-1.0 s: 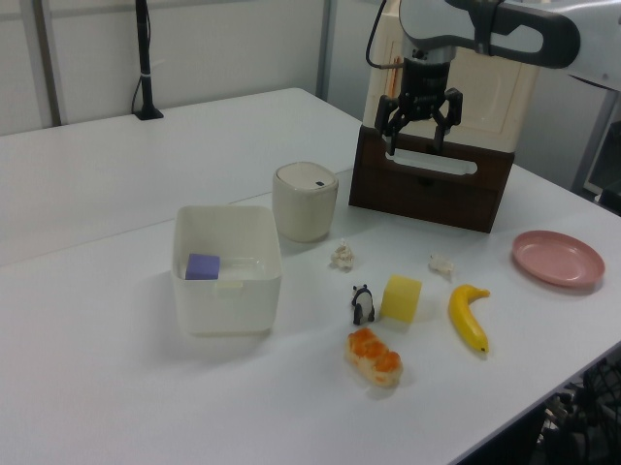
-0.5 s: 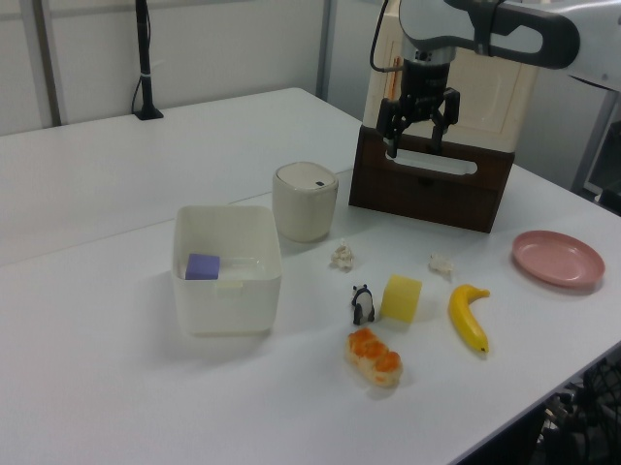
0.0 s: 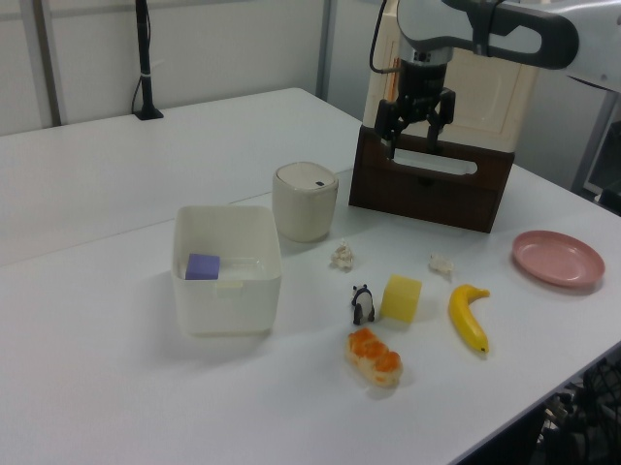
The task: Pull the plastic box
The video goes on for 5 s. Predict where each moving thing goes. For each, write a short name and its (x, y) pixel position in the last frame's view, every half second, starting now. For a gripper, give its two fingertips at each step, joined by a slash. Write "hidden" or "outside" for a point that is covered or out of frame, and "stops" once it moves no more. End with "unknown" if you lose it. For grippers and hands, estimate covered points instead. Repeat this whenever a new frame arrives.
white plastic box: (227, 268) (227, 268) (227, 268) (227, 268) (227, 268) (228, 268) (243, 267) (257, 267) (275, 268) (290, 268) (294, 268)
purple cube: (203, 271) (203, 271) (203, 271) (203, 271) (203, 271) (204, 271) (218, 269) (232, 270) (247, 270) (262, 270) (265, 270)
gripper: (430, 148)/(391, 158) (397, 146)/(378, 165) (338, 153)/(344, 179) (276, 185)/(275, 213) (267, 214)/(266, 243) (270, 227)/(270, 256) (284, 230)/(286, 259) (296, 228)/(299, 258) (317, 227)/(323, 256) (328, 226)/(335, 255) (346, 199)/(341, 228)

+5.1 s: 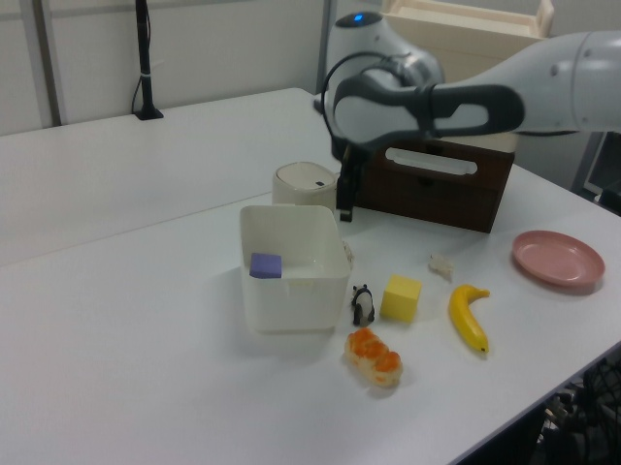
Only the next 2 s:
gripper: (356, 192)/(346, 220) (423, 145)/(397, 164) (446, 137)/(406, 147) stops

